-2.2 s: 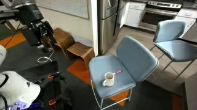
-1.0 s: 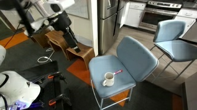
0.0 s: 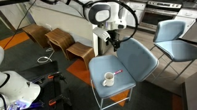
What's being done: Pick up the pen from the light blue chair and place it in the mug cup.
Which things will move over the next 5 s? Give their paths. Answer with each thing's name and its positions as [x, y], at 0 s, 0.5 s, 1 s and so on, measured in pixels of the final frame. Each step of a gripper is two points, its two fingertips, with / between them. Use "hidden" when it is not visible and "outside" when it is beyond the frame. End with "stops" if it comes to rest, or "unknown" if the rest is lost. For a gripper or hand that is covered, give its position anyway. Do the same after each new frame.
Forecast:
gripper: [115, 51]/[108, 45] [126, 58]/[119, 52] [124, 63]/[118, 58] [123, 69]/[118, 63] [118, 70]/[113, 64] [118, 72]/[113, 66] [118, 72]/[113, 66] [117, 72]/[112, 66] [119, 74]/[114, 68] [120, 74]/[115, 68] [118, 75]/[113, 69]

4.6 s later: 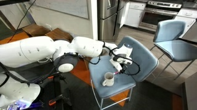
red pen with white end: [118, 72] [118, 72] [118, 72] [116, 71] [114, 70] [112, 71] [110, 72] [108, 76] [108, 77] [108, 78] [108, 78]
gripper: [120, 73]/[115, 68] [118, 75]/[113, 70] [117, 75]/[114, 72] [114, 74]/[113, 73] [113, 72]/[112, 70] [111, 71]/[110, 70] [108, 73]/[107, 72] [107, 77]/[105, 75] [106, 78]/[104, 77] [108, 77]/[105, 75] [114, 73]/[107, 68]

